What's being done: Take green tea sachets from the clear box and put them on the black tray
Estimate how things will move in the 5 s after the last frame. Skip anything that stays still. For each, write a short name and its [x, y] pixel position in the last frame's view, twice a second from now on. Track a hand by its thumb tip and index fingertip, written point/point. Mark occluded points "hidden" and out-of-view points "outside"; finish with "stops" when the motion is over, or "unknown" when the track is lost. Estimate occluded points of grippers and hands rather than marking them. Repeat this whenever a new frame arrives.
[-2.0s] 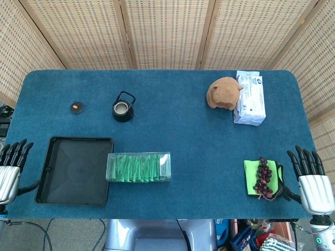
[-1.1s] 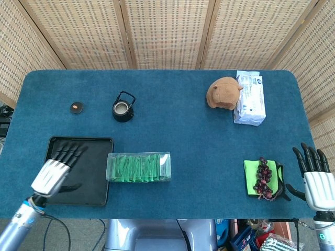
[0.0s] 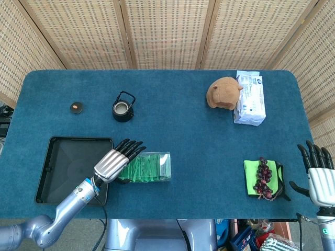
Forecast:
clear plastic box with hinged lid: [139, 167] [139, 165] [139, 164] [139, 163] [140, 159] [140, 161] [139, 159] [139, 157] [140, 154] stops
left robot hand: [131, 180]/[146, 147] [133, 175]/[147, 147] [131, 165]/[143, 141] [128, 150]/[138, 127] [119, 143]/[127, 127] [116, 146]/[122, 140] [116, 143]/[123, 137] [113, 138]/[122, 126] [114, 137]/[121, 120] [123, 147]/[131, 135] [135, 157]/[142, 150]

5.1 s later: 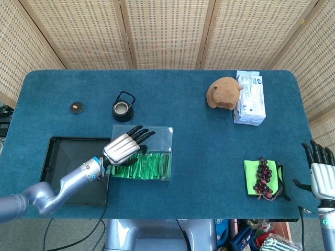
green tea sachet: [138, 166] [138, 166] [138, 166] [138, 166] [138, 166] [138, 165] [142, 162] [144, 156] [134, 149] [104, 147] [72, 160]
green tea sachet: [137, 166] [137, 166] [137, 166] [137, 166] [137, 166] [137, 166] [141, 163] [143, 158] [133, 151] [103, 148] [75, 158]
green tea sachet: [135, 166] [135, 166] [135, 166] [135, 166] [135, 166] [136, 166] [140, 164] [142, 159] [133, 153] [104, 150] [77, 156]
left robot hand: [137, 159]/[144, 153] [136, 162]/[144, 156] [138, 161]/[145, 155] [137, 163]/[143, 158] [136, 164]/[141, 159] [136, 164]/[140, 160] [137, 161]/[140, 157] [134, 157]/[137, 152] [123, 152]/[126, 147] [92, 151]/[95, 146] [60, 158]/[64, 144]
right robot hand: [294, 180]/[303, 143] [296, 180]/[305, 143] [296, 180]/[305, 143] [296, 180]/[305, 143] [295, 180]/[305, 143] [296, 180]/[305, 143] [295, 180]/[305, 143] [294, 181]/[303, 144] [292, 181]/[301, 145] [291, 182]/[298, 145] [288, 182]/[295, 146]

